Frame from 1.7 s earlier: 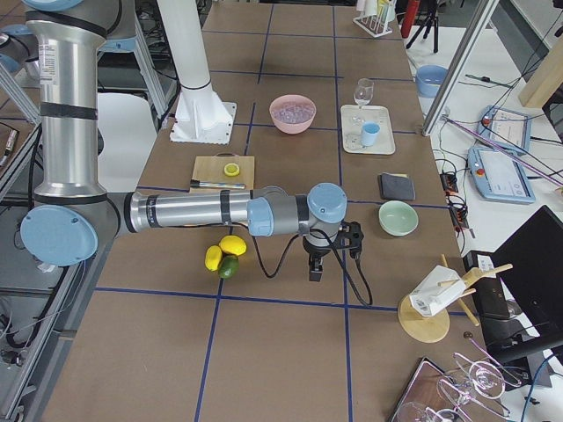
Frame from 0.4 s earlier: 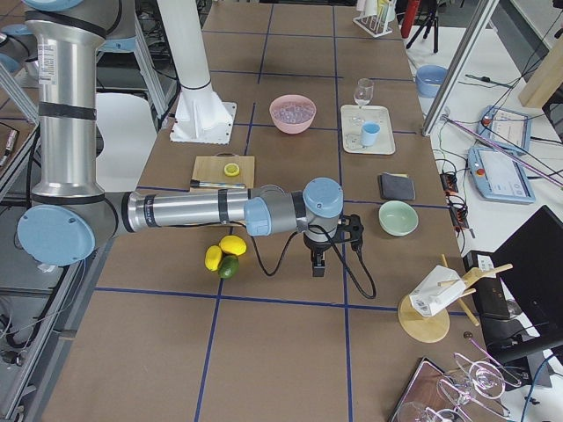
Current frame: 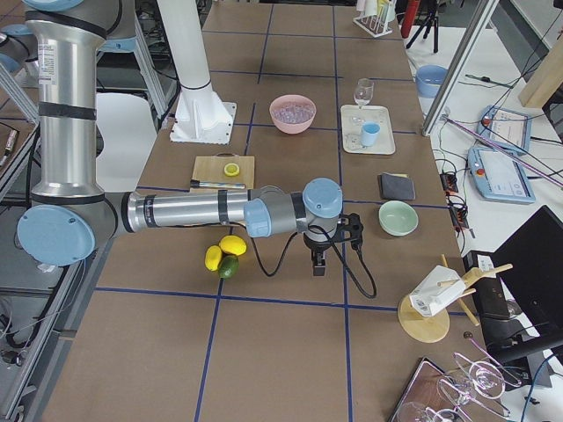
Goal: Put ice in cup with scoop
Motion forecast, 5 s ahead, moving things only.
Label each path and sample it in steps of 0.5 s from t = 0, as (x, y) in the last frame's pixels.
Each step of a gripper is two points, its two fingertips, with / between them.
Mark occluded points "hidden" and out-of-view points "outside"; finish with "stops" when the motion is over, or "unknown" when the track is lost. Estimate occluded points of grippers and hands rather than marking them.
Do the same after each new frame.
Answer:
metal scoop: hidden hidden hidden (301, 209) (301, 209) (301, 209) (301, 209) (301, 209) (301, 209) (299, 197) (297, 184)
robot's left gripper: outside/(310, 5) (315, 11)/(308, 14) (318, 29)/(304, 29) (319, 58)/(302, 59) (309, 88)/(291, 86) (306, 99)/(288, 99) stops
robot's right gripper: (315, 239)/(317, 268) (314, 226)/(318, 254) (312, 213)/(315, 239) (298, 201)/(299, 226) (286, 191)/(284, 214) (283, 184)/(280, 205) (278, 189)/(275, 208) (273, 200)/(271, 219) (275, 206)/(273, 222) (276, 210)/(275, 215) (274, 198)/(274, 203)

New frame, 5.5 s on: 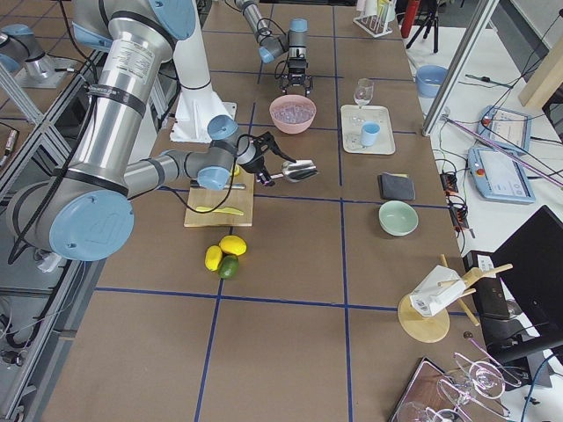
metal scoop: (296, 171) (293, 154) (289, 136) (287, 125) (285, 114) (283, 107) stops
robot's right gripper: (271, 181)/(273, 185) (269, 166)/(272, 170) (271, 147)/(274, 150) (273, 123)/(277, 126) (268, 110)/(272, 112) (268, 106)/(272, 107) (270, 104)/(274, 105) (273, 101)/(277, 102) (273, 103)/(278, 104) (274, 106)/(279, 107) (275, 112)/(280, 113)

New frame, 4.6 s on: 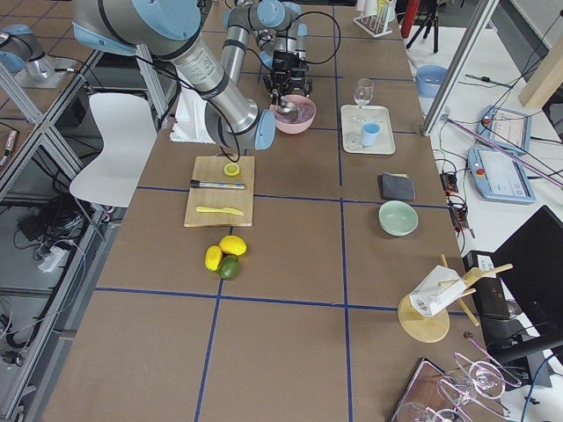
robot's right gripper: (274, 107)/(279, 108) (275, 114)/(279, 115) (274, 124)/(279, 125) (274, 131)/(278, 132) (274, 134)/(279, 136) (275, 135)/(280, 137) (275, 137)/(279, 139) (275, 137)/(279, 138) (273, 138)/(277, 140) (273, 134)/(277, 136) (272, 131)/(276, 133)

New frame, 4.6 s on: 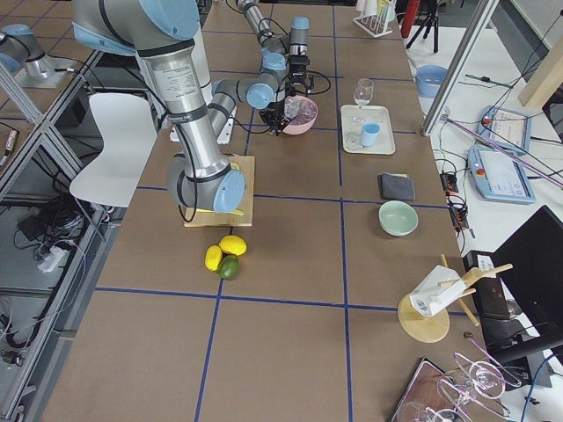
metal scoop: (288, 110) (290, 110) (292, 109) (310, 111) (334, 115) (350, 119) stops
robot's right gripper: (273, 133)/(277, 135) (272, 130)/(276, 132) (273, 127)/(277, 129) (290, 125)/(293, 128) (314, 123)/(317, 126) (324, 126)/(327, 130) (328, 128)/(331, 131) (330, 125)/(334, 128) stops

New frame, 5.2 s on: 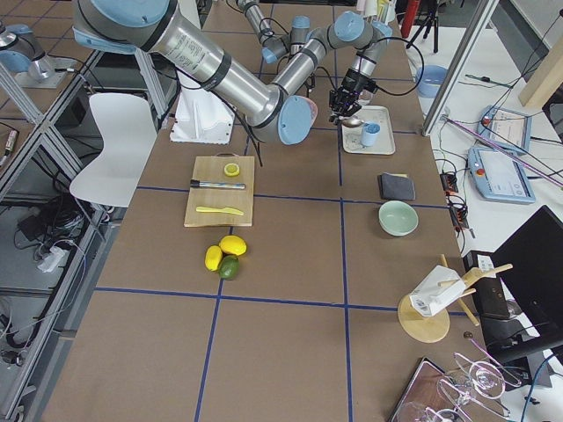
metal scoop: (350, 121) (345, 137) (340, 154) (329, 173) (318, 192) (310, 204) (307, 206) stops
robot's left gripper: (308, 99)/(289, 98) (308, 99)/(289, 98) (308, 98)/(289, 98) (308, 98)/(289, 98) (309, 97)/(291, 97) (310, 96)/(292, 96) (310, 95)/(292, 95) (310, 94)/(292, 94) (312, 93)/(294, 93) (326, 76)/(309, 79) (338, 49)/(323, 55)
robot's right gripper: (329, 124)/(333, 126) (318, 137)/(321, 140) (307, 156)/(308, 160) (300, 177)/(299, 181) (287, 197)/(286, 201) (278, 206)/(277, 210) (273, 209)/(272, 214) (273, 208)/(272, 214) (276, 199)/(274, 216) (289, 191)/(284, 211) (306, 191)/(297, 213)

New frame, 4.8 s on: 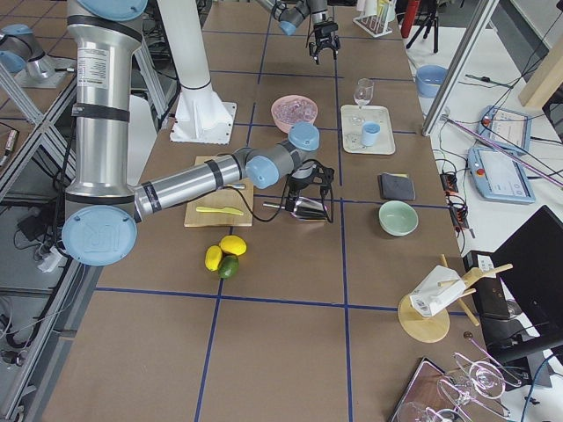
robot's left gripper: (334, 62)/(318, 67) (344, 32)/(329, 40) (349, 1)/(334, 10) outside outside outside outside outside outside/(310, 5) outside/(309, 2) outside
robot's right gripper: (297, 189)/(290, 210) (310, 199)/(301, 221) (312, 206)/(304, 229) (312, 206)/(304, 229) (313, 207)/(305, 230) (310, 218)/(307, 243) (310, 238)/(312, 266) (309, 244)/(314, 273) (306, 247)/(311, 276) (305, 251)/(309, 280) (305, 252)/(309, 281)

